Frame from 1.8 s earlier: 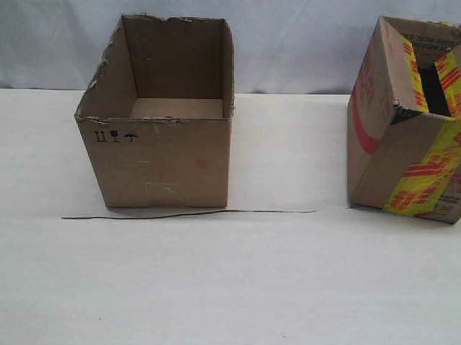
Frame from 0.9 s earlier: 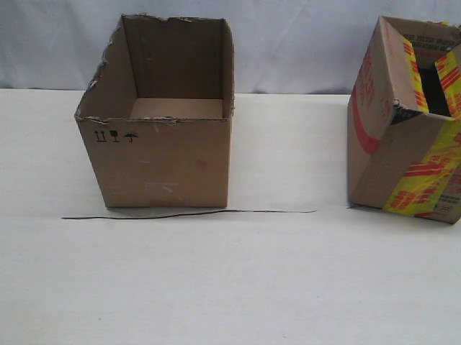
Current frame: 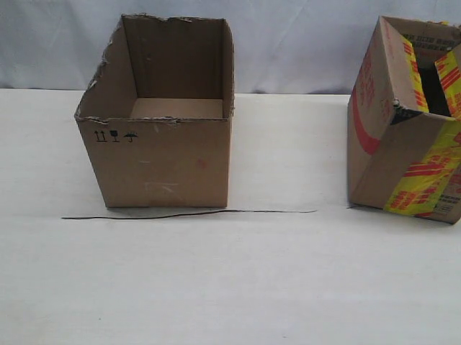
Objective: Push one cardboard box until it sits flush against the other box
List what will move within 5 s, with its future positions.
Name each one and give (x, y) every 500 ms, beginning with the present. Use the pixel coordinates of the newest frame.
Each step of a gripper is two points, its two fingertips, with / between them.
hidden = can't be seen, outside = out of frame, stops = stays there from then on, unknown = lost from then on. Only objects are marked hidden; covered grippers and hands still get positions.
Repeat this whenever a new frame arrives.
cardboard box with yellow tape: (411, 122) (411, 122) (411, 122) (411, 122) (391, 118) (346, 109) (326, 106) (328, 106) (317, 106) (306, 107) (302, 109)
robot's right gripper: outside outside outside outside (448, 126)/(448, 126) (383, 119)/(383, 119) (400, 103)/(400, 103) (397, 85)/(397, 85) (342, 72)/(342, 72) (323, 88)/(323, 88) (321, 112)/(321, 112)

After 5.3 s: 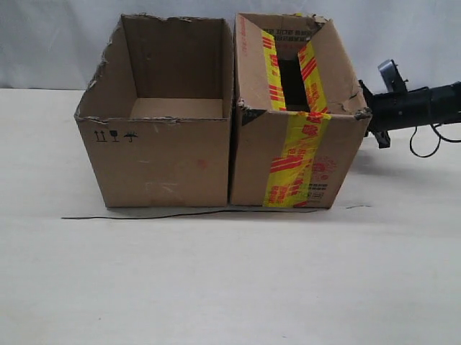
robot's right gripper: (323, 122)/(323, 122) (353, 97)/(353, 97) (402, 40)/(402, 40) outside outside outside outside outside outside outside outside

